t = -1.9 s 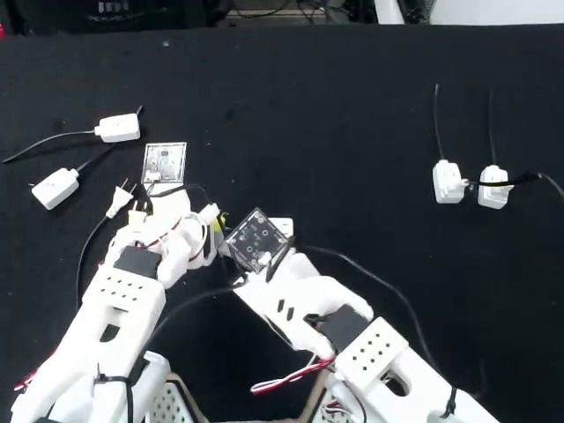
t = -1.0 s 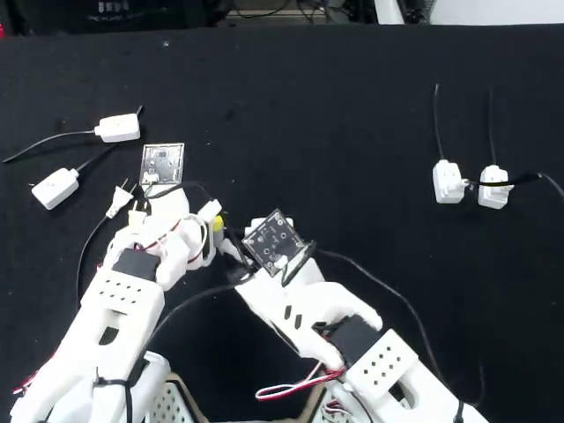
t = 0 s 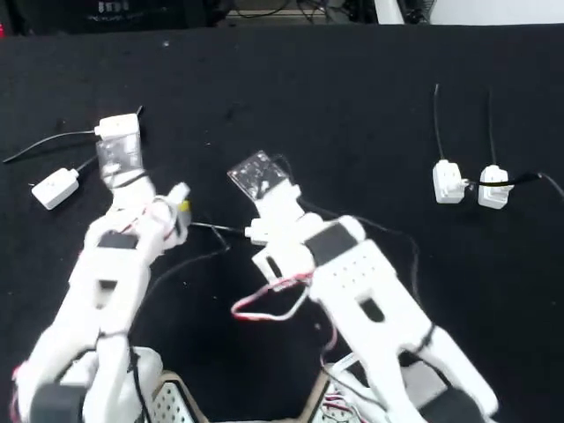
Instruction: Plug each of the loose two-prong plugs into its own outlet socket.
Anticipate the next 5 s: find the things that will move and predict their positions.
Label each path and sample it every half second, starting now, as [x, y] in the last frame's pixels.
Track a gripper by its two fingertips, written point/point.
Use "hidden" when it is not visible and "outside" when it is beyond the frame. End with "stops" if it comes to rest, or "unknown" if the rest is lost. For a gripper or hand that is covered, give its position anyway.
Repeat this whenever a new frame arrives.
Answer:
white outlet socket with black cord: [271, 231] [271, 231] [275, 248] [275, 242] [275, 237] [274, 235] [273, 233] stops
left gripper: [165, 217]/[172, 219] [181, 222]/[188, 224] [185, 227]/[192, 229] [186, 229]/[193, 231] [185, 231]/[192, 233] [177, 232]/[184, 233] [169, 233]/[176, 234] [163, 235]/[170, 235] [169, 237]/[176, 237] stops
right gripper: [269, 238]/[282, 229] [298, 234]/[312, 228] [301, 229]/[316, 223] [297, 233]/[311, 226] [293, 235]/[307, 227] [292, 230]/[307, 222] [292, 225]/[306, 217] [290, 220]/[305, 213] [288, 218]/[303, 210] stops

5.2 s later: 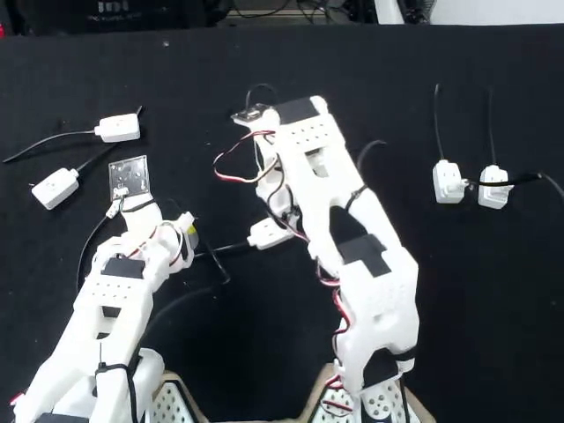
white outlet socket with black cord: [272, 231] [272, 231] [272, 231] [272, 232] [272, 231] [274, 231] [275, 232] [276, 230] [276, 230] [276, 232] [286, 172]
white two-prong plug with black cord: [293, 218] [293, 216] [292, 211] [292, 216] [293, 213] [295, 213] [294, 218] [291, 215] [284, 211] hidden hidden
left gripper: [172, 238]/[179, 238] [172, 238]/[179, 238] [172, 238]/[179, 238] [172, 238]/[179, 238] [172, 238]/[179, 238] [172, 238]/[179, 238] [172, 238]/[179, 238] [172, 238]/[179, 238] [147, 234]/[154, 231] [137, 234]/[143, 230] [137, 234]/[143, 230]
right gripper: [284, 224]/[299, 215] [285, 223]/[300, 214] [283, 218]/[298, 209] [284, 223]/[299, 214] [284, 220]/[299, 211] [286, 220]/[301, 211] [286, 225]/[301, 216] [275, 214]/[296, 206] [269, 226]/[282, 203] [272, 245]/[277, 219] [281, 184]/[296, 162]

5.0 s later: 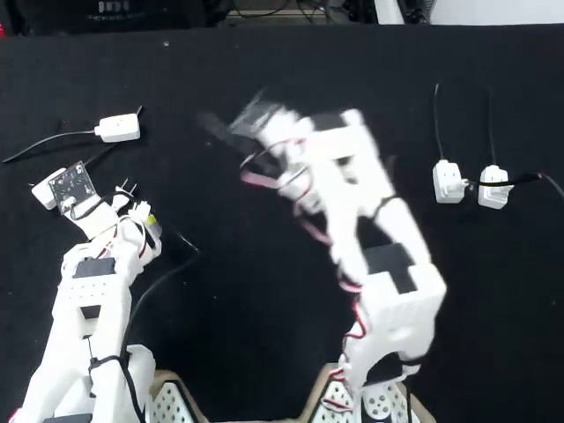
white outlet socket with black cord: [286, 172] hidden hidden hidden hidden hidden [417, 172] stops
left gripper: [137, 234]/[143, 230] [137, 234]/[143, 230] [137, 234]/[143, 230] [137, 234]/[143, 230] [137, 234]/[143, 230] [137, 234]/[143, 230] [137, 234]/[143, 230] [136, 234]/[142, 230] [87, 203]/[96, 203] [40, 183]/[53, 191] [34, 175]/[56, 194]
right gripper: [281, 184]/[296, 162] [325, 181]/[344, 167] [369, 177]/[391, 173] [403, 170]/[429, 173] [401, 150]/[430, 153] [388, 153]/[418, 154] [320, 210]/[340, 204] [313, 228]/[325, 224] stops

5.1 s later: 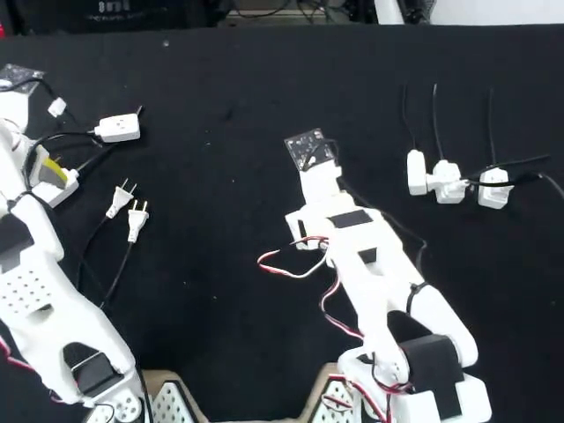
white outlet socket with black cord: [55, 188] [55, 188] [53, 182] [51, 181] [50, 185] [31, 182] [52, 191] [150, 208] [217, 229] [223, 234] [227, 239]
left gripper: [35, 174]/[59, 196] [41, 176]/[64, 202] [41, 173]/[62, 195] [39, 175]/[59, 194] [37, 179]/[57, 198] [18, 179]/[39, 197] [38, 190]/[61, 205] [135, 208]/[160, 220] [200, 227]/[226, 238] [205, 232]/[231, 242] [210, 237]/[237, 249]
right gripper: [313, 227]/[323, 224] [313, 227]/[323, 224] [313, 227]/[323, 224] [313, 227]/[323, 224] [313, 227]/[323, 224] [314, 227]/[325, 224] [328, 225]/[339, 223] [352, 222]/[362, 222] stops

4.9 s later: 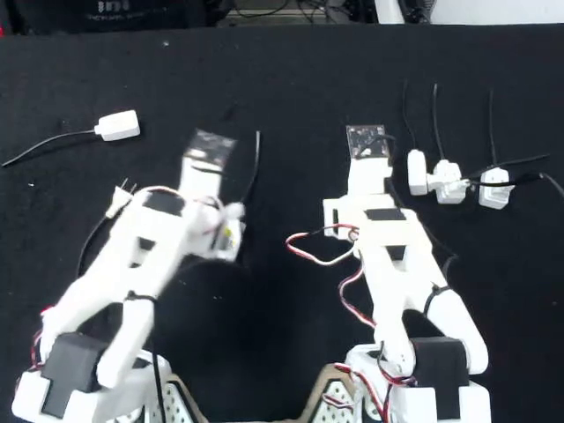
left gripper: [209, 235]/[234, 246] [207, 229]/[229, 240] [182, 227]/[194, 232] [207, 235]/[216, 239] [213, 240]/[221, 244] [196, 233]/[205, 236] [180, 226]/[189, 228] [193, 231]/[202, 233] [207, 237]/[216, 239] [206, 238]/[215, 240] [192, 234]/[200, 236]

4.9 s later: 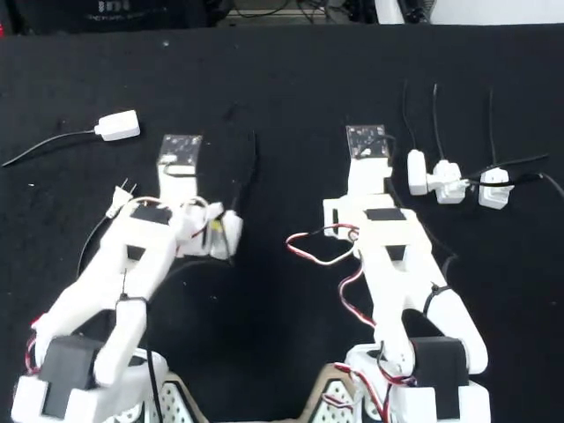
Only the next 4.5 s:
white outlet socket with black cord: [227, 236] [221, 235] [221, 235] [212, 235] [203, 234] [217, 236] [233, 239] [227, 249] [216, 271] [216, 271]
left gripper: [198, 238]/[207, 240] [165, 220]/[174, 220] [222, 238]/[231, 241] [198, 235]/[207, 237] [174, 232]/[183, 233] [173, 227]/[182, 228] [181, 223]/[190, 225] [194, 231]/[203, 232] [187, 239]/[196, 241] [175, 269]/[182, 273]

